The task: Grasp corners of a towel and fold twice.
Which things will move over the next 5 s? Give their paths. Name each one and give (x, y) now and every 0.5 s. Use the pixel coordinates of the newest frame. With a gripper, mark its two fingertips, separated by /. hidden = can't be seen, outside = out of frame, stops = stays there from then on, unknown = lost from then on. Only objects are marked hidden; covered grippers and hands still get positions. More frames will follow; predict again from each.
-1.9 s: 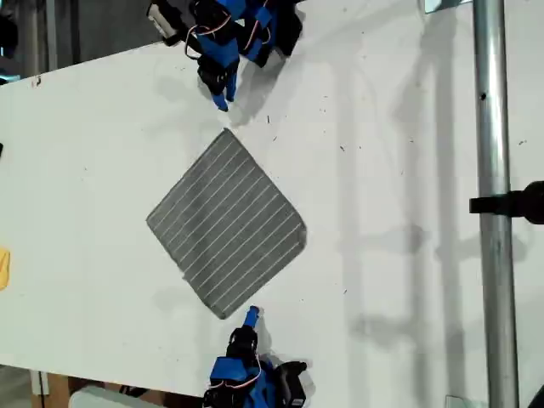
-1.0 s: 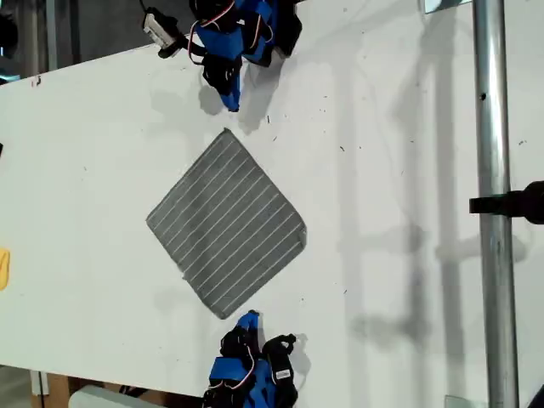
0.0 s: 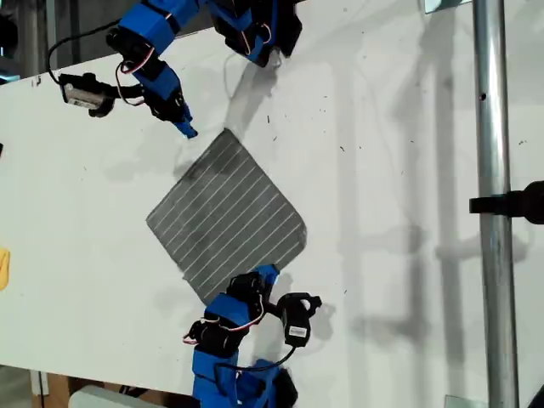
gray striped towel: (227, 224) (227, 224) (227, 224) (226, 224) (226, 224) (226, 223) (226, 222) (244, 223) (254, 233) (249, 248) (238, 254)
robot's left gripper: (274, 267)/(273, 267) (283, 259)/(281, 250) (284, 258)/(283, 248) (284, 262)/(284, 253) (294, 241)/(298, 220) (294, 242)/(296, 222) (295, 240)/(295, 239) (313, 251)/(313, 250) (326, 272)/(326, 271) (276, 304)/(276, 303) (255, 311)/(255, 310)
robot's right gripper: (188, 125)/(187, 115) (212, 128)/(207, 109) (227, 137)/(222, 122) (228, 144)/(228, 144) (228, 144)/(228, 144) (232, 145)/(232, 145) (230, 143)/(230, 143) (249, 145)/(248, 145) (253, 160)/(253, 160) (208, 209)/(208, 208) (178, 218)/(178, 218)

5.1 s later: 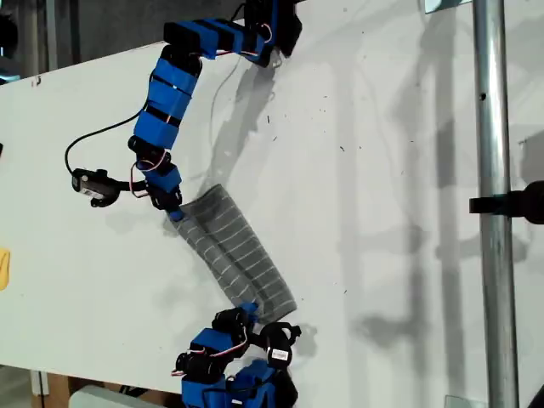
gray striped towel: (235, 254) (237, 248) (240, 243) (242, 239) (242, 239) (242, 239) (243, 238) (250, 229) (245, 169) (261, 189) (264, 202)
robot's left gripper: (256, 307)/(256, 307) (274, 299)/(274, 298) (282, 295)/(279, 285) (289, 325)/(285, 318) (296, 327)/(296, 327) (296, 326)/(296, 326) (296, 325)/(296, 325) (296, 325)/(296, 325) (292, 323)/(292, 323) (292, 323)/(291, 323) (285, 319)/(285, 319)
robot's right gripper: (174, 217)/(174, 216) (211, 200)/(211, 200) (218, 194)/(216, 186) (203, 152)/(199, 123) (208, 101)/(215, 69) (197, 144)/(198, 120) (213, 188)/(209, 166) (228, 183)/(227, 182) (218, 118)/(218, 117) (251, 200)/(250, 196) (201, 180)/(202, 170)

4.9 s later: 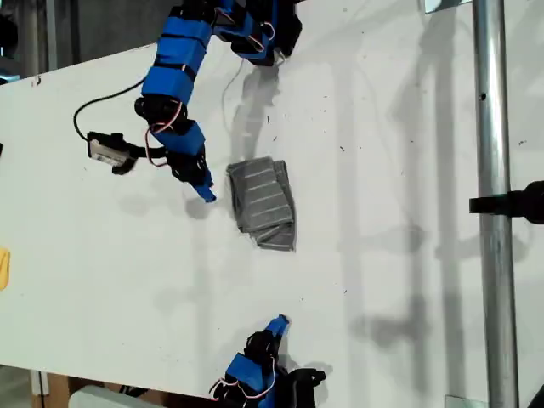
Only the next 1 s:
robot's right gripper: (207, 190)/(207, 180) (234, 121)/(234, 118) (254, 113)/(256, 109)

